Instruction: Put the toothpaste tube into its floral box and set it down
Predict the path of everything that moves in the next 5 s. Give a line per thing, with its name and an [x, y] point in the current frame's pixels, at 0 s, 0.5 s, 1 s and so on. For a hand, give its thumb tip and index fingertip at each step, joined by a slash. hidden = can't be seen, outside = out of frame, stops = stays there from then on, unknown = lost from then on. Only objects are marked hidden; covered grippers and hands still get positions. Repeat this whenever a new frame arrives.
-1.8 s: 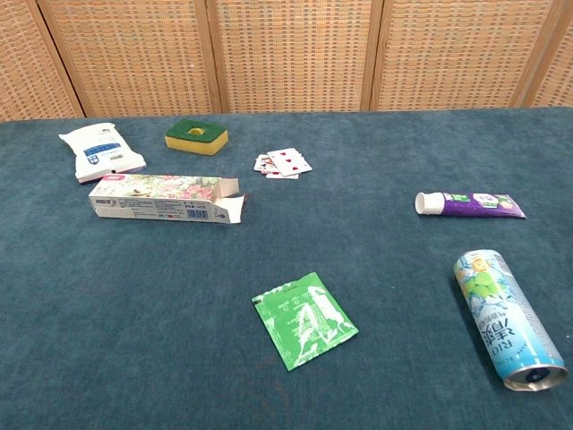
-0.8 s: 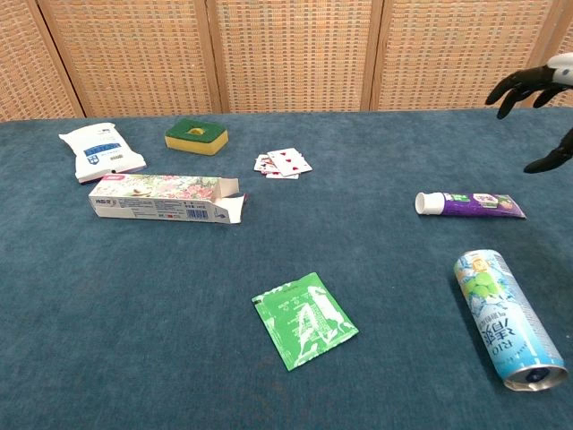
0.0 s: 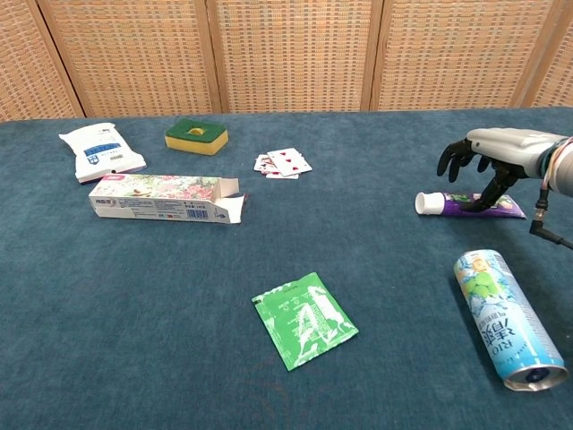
purple toothpaste tube: [469, 205] [469, 205] [471, 204] [480, 192] [505, 165] [529, 155] [543, 156] [556, 153] [562, 134] [561, 113] [535, 113]
floral toothpaste box: [166, 198] [166, 198] [166, 198] [166, 198] [166, 198] [166, 198] [166, 198] [172, 191] [229, 153] [296, 130] [341, 135]
left robot hand: outside outside outside outside [37, 158]/[90, 66] [86, 188]/[137, 112] [146, 217]/[190, 156] [176, 210]/[204, 164] [234, 174]/[264, 126] [298, 153]/[334, 101] [344, 159]/[378, 104]
right robot hand: [461, 208]/[451, 181] [474, 214]/[457, 190] [470, 212]/[463, 190] [475, 199]/[473, 180] [502, 173]/[499, 153] [528, 163]/[523, 142] [541, 164]/[535, 142] [555, 162]/[548, 140] [567, 143]/[555, 120] [571, 122]/[555, 97] [542, 123]/[533, 97]

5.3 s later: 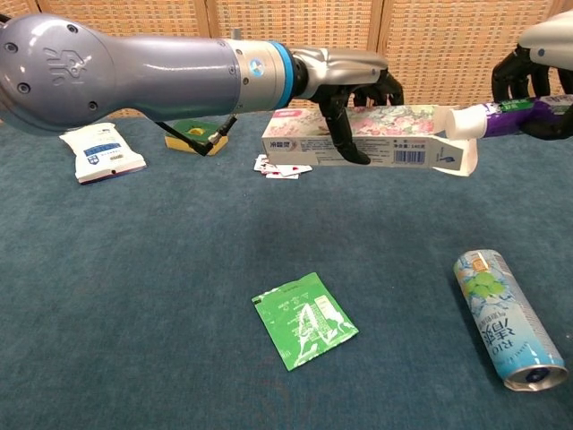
purple toothpaste tube: [517, 116] [514, 115] [510, 112] [505, 101] [497, 80] [490, 49] [460, 22] hidden hidden hidden hidden
floral toothpaste box: [365, 137] [385, 133] [397, 130] [410, 129] [425, 124] [439, 115] [427, 95] [400, 51] [381, 54] [361, 54] [346, 76]
left robot hand: [369, 161]/[401, 106] [389, 157]/[419, 100] [402, 153]/[429, 95] [418, 151]/[439, 91] [434, 141]/[446, 79] [456, 125]/[449, 67] [445, 101]/[429, 45] [425, 52]/[394, 3] [402, 57]/[373, 2] [379, 69]/[359, 8] [357, 85]/[341, 27]
right robot hand: [521, 127]/[517, 99] [516, 127]/[513, 100] [515, 125]/[510, 96] [521, 121]/[499, 88] [536, 97]/[477, 64] [557, 56]/[455, 5] outside outside outside outside outside

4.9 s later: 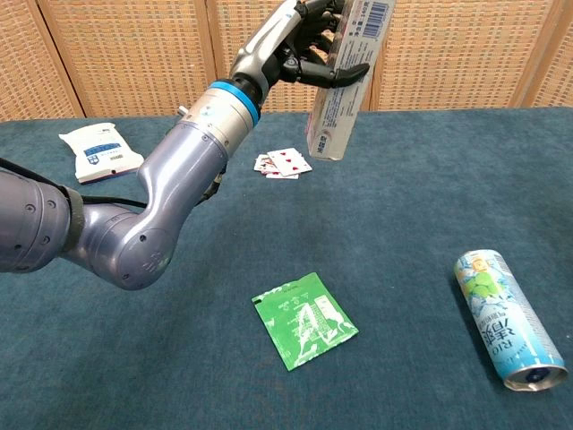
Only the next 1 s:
floral toothpaste box: [355, 59] [307, 144] [285, 190]
left robot hand: [368, 67]/[346, 7] [316, 157]/[323, 105] [289, 197]/[316, 140]

